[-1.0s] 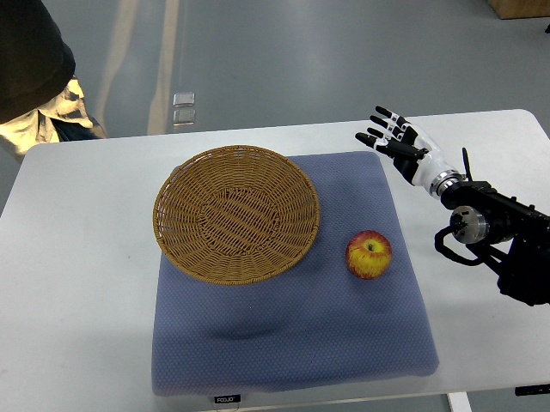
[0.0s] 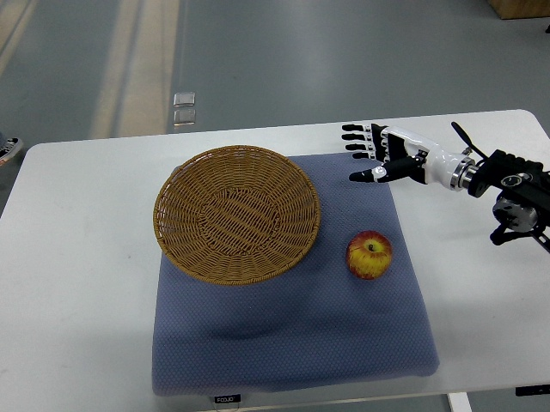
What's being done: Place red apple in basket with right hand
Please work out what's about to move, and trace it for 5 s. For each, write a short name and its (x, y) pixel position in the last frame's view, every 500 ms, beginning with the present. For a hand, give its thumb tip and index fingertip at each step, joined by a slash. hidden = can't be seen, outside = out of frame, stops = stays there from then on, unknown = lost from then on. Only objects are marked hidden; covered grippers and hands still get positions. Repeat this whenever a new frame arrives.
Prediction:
red apple: (369, 255) (369, 255) (369, 255) (369, 255) (370, 251) (340, 239) (289, 222) (242, 211) (224, 219) stops
white and black robot hand: (350, 178)/(353, 155) (380, 199)/(345, 148) (404, 255)/(349, 209) (395, 273)/(342, 230) (388, 273)/(343, 238) (355, 258)/(316, 228) (304, 241)/(265, 212) (257, 229)/(218, 200) (242, 221)/(202, 187) (272, 173)/(248, 135) (309, 130)/(319, 101)

